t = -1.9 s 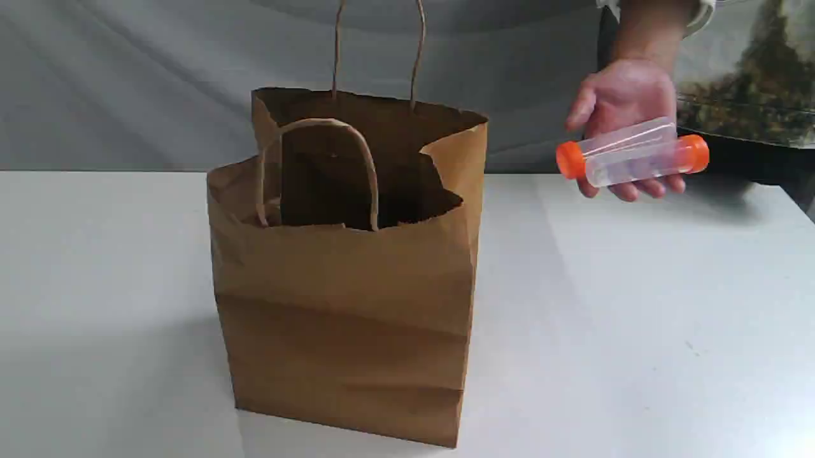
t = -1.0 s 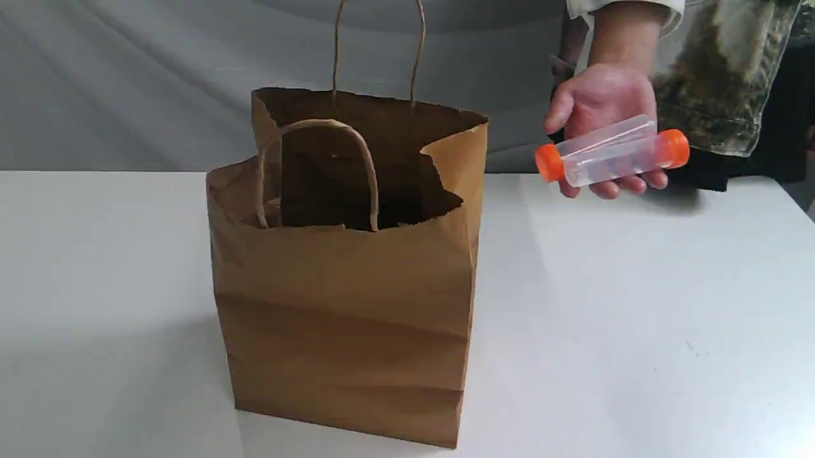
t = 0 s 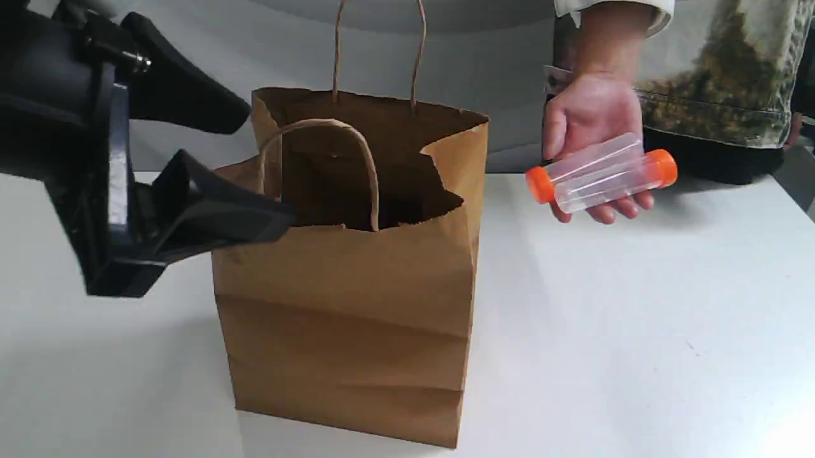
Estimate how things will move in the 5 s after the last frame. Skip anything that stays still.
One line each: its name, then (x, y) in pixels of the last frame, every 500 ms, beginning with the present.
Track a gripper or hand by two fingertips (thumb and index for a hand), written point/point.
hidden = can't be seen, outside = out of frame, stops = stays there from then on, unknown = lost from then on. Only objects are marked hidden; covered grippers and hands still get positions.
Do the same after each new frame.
brown paper bag: (349, 265) (349, 265) (349, 265) (349, 265) (349, 265) (350, 264) (355, 260) (346, 256) (293, 264) (275, 271) (300, 274)
clear tube with orange cap: (586, 168) (603, 163) (591, 168) (591, 157) (585, 159) (582, 163) (582, 164) (581, 165) (577, 169) (542, 144) (436, 60)
clear tube with orange cap: (615, 182) (634, 174) (620, 176) (622, 161) (616, 165) (612, 170) (611, 171) (610, 172) (603, 172) (565, 146) (446, 70)
left gripper: (246, 114)/(290, 219) (297, 157)/(334, 224) (317, 173)/(317, 184) (315, 174)/(315, 185) (315, 173)/(315, 184) (324, 162)/(323, 172) (331, 152)/(328, 163) (326, 69)/(322, 79) outside outside outside
right gripper: outside outside outside outside (499, 20)/(534, 42) (472, 84)/(510, 99) (452, 129)/(476, 138) (464, 138)/(474, 144) (449, 141)/(458, 150) (446, 145)/(455, 155) (456, 149)/(465, 159)
hand on the left: (550, 154)/(563, 219) (580, 151)/(585, 214) (606, 157)/(573, 216) (602, 139)/(575, 203) (589, 139)/(569, 204) (582, 143)/(566, 208) (581, 144)/(565, 209) (580, 145)/(565, 210) (572, 151)/(560, 212) (534, 125)/(523, 177) (405, 40)/(398, 81)
hand on the right: (792, 130)/(787, 148) outside (790, 129)/(783, 146) (791, 134)/(785, 149) (792, 147)/(786, 167) (796, 152)/(790, 172) (801, 151)/(794, 170) (804, 151)/(797, 169) (804, 151)/(797, 168) (797, 152)/(792, 170) (784, 155)/(779, 176)

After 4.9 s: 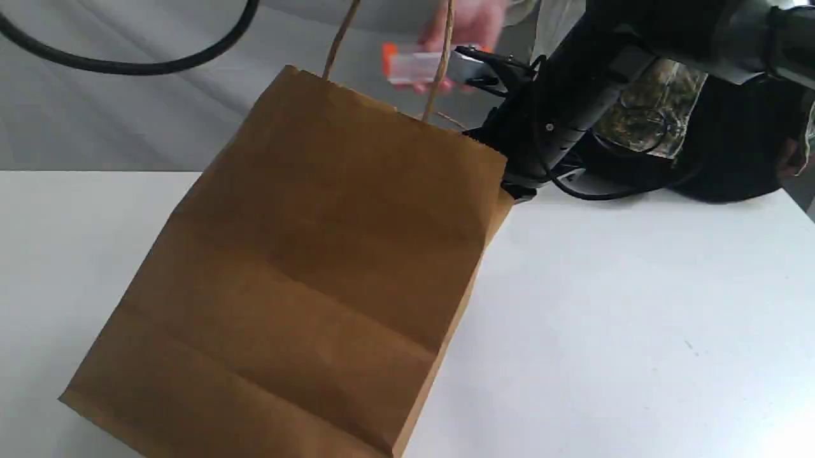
brown paper bag: (299, 274) (304, 276) (331, 277) (345, 259) (358, 240) (369, 225) stops
left gripper: outside outside (406, 13)/(400, 25) (401, 27)/(394, 40) (396, 42)/(389, 55) (391, 27)/(383, 36) outside outside outside outside (0, 267)/(64, 326)
right gripper: (456, 149)/(465, 159) (456, 149)/(465, 159) (425, 107)/(453, 136) (416, 102)/(442, 123) (406, 98)/(430, 111) (399, 80)/(439, 87) (416, 13)/(455, 23) outside outside outside outside
hand on the left: (424, 46)/(419, 89) (329, 18)/(315, 51) (499, 46)/(490, 70) (519, 87)/(511, 108) (539, 128)/(532, 146) (555, 160)/(549, 177) (551, 159)/(546, 175) (551, 160)/(545, 174) (548, 157)/(541, 172) (540, 148)/(534, 165) (553, 146)/(548, 164)

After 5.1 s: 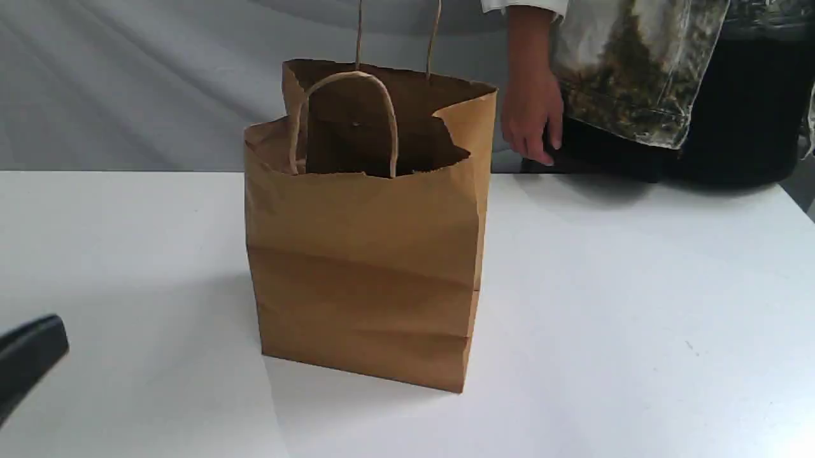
left gripper: (0, 267)/(64, 326) (5, 301)/(78, 358) (9, 328)/(89, 384) (3, 321)/(59, 377) outside outside outside outside outside outside outside
hand on the left: (556, 146)/(551, 164) (547, 149)/(543, 166) (534, 154)/(531, 168) (508, 158)/(507, 171) (484, 159)/(480, 173) (475, 156)/(470, 172) (476, 152)/(470, 169) (469, 149)/(462, 166) stops
hand on the right: outside outside outside outside (731, 120)/(726, 137) (730, 133)/(725, 149) (728, 150)/(723, 164) (722, 148)/(716, 162) (723, 148)/(716, 162) (724, 148)/(718, 162) outside

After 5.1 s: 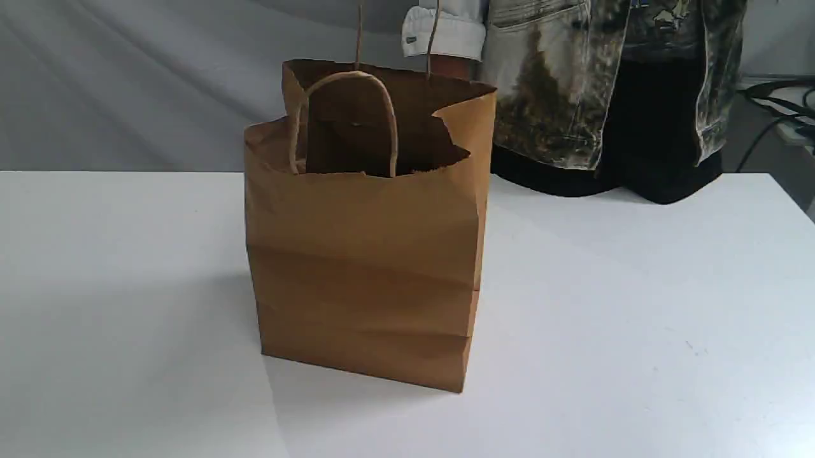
hand on the right: outside outside outside outside outside outside (710, 136)/(704, 154) (722, 147)/(720, 163) (718, 145)/(714, 162) stops

